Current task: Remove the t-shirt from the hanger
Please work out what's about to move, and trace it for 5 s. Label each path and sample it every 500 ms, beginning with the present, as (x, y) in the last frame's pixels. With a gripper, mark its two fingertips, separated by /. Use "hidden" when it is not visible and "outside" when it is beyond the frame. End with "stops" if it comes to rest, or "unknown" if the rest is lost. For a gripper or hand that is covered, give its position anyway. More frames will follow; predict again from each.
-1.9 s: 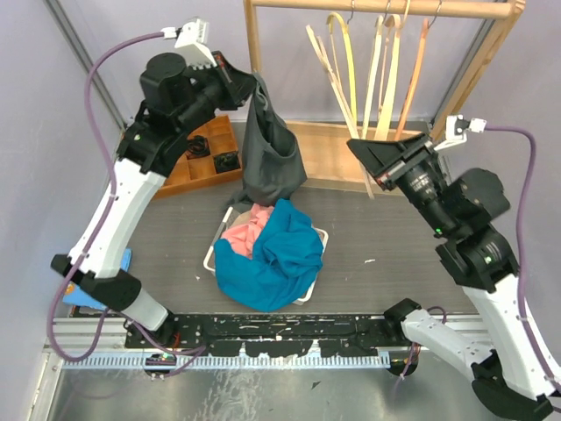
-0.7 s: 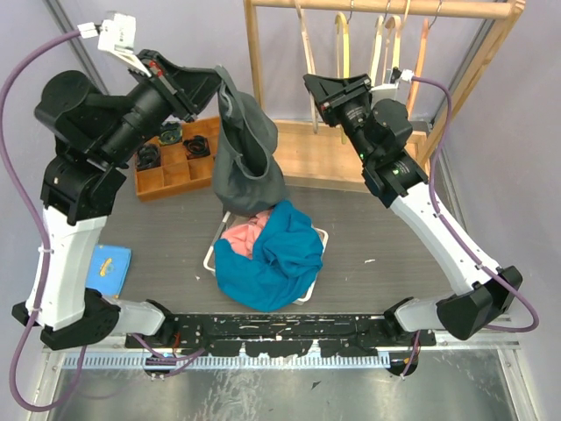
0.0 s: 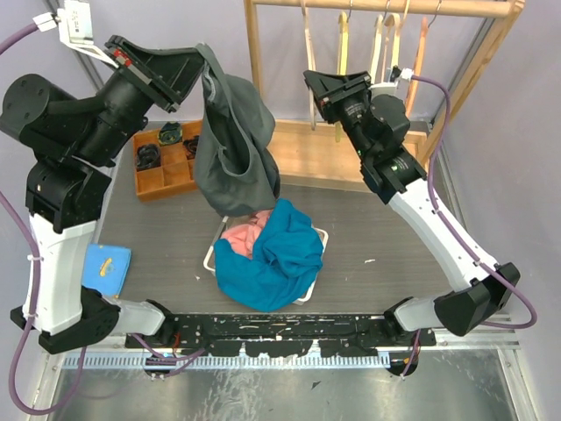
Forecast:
grey t-shirt: (235, 146) (227, 145) (224, 144) (220, 138) (212, 131) (202, 126) (208, 138) (261, 165) (286, 212) (277, 229) (263, 209)
pale wooden hanger: (309, 60) (308, 59) (304, 60) (305, 60) (306, 62) (305, 63) (293, 64) (295, 63) (303, 62) (295, 64) (301, 62)
robot's left gripper: (208, 50)/(208, 50) (195, 30)/(195, 30) (188, 23)/(188, 23) outside outside outside outside (268, 81)/(268, 81) (305, 171)/(305, 171) (277, 186)/(277, 186) (259, 118)/(259, 118)
robot's right gripper: (308, 73)/(310, 78) (305, 73)/(306, 78) (304, 75)/(306, 84) (304, 74)/(309, 90) (327, 65)/(334, 80) (351, 69)/(359, 84) (365, 78)/(373, 92) (383, 88)/(391, 102) (389, 100)/(398, 115) (388, 106)/(398, 121) (389, 107)/(399, 122)

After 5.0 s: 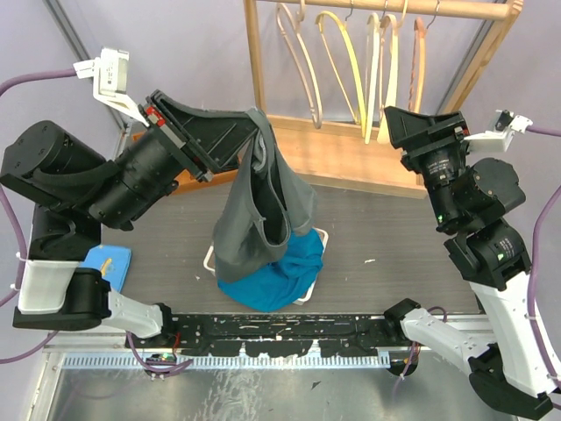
grey t-shirt: (261, 207) (262, 194) (280, 220) (273, 233) (268, 243) (268, 248) (269, 251) (270, 254) (268, 252) (267, 250) (266, 248)
robot's left gripper: (260, 115)/(260, 115) (241, 79)/(241, 79) (310, 139)/(310, 139) (268, 159)/(268, 159) (230, 169)/(230, 169) (260, 210)/(260, 210) (272, 230)/(272, 230) (280, 239)/(280, 239) (275, 237)/(282, 239) (256, 210)/(288, 215) (207, 164)/(236, 154)
robot's right gripper: (389, 107)/(400, 122) (406, 110)/(415, 125) (405, 112)/(414, 127) (401, 115)/(411, 129) (392, 122)/(404, 136) (382, 138)/(398, 150) (378, 142)/(395, 153) (367, 143)/(385, 153) (356, 145)/(376, 156) (362, 152)/(385, 165) (375, 153)/(401, 171)

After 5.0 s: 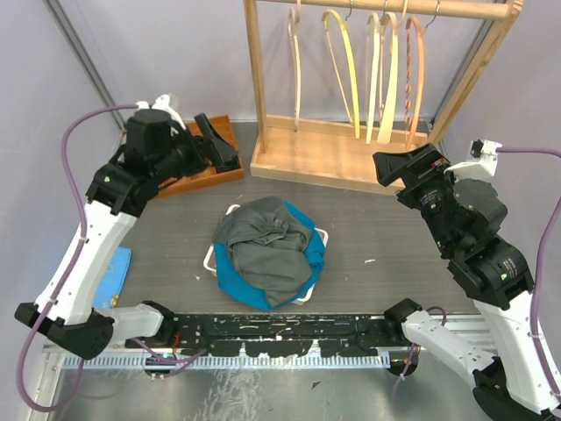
robot's left gripper: (204, 160)/(233, 149) (216, 142)/(235, 123) (219, 135)/(234, 112) (213, 134)/(226, 109) (206, 129)/(215, 102) (204, 127)/(210, 99) (202, 125)/(207, 97) (202, 124)/(206, 96) (199, 127)/(204, 99) (176, 140)/(184, 111) (169, 142)/(178, 113)
robot's right gripper: (376, 153)/(402, 171) (379, 156)/(405, 175) (383, 157)/(408, 176) (384, 158)/(410, 177) (386, 157)/(411, 176) (383, 156)/(410, 175) (383, 156)/(409, 175) (384, 155)/(409, 175) (384, 155)/(410, 175) (399, 154)/(424, 178) (429, 163)/(451, 192)

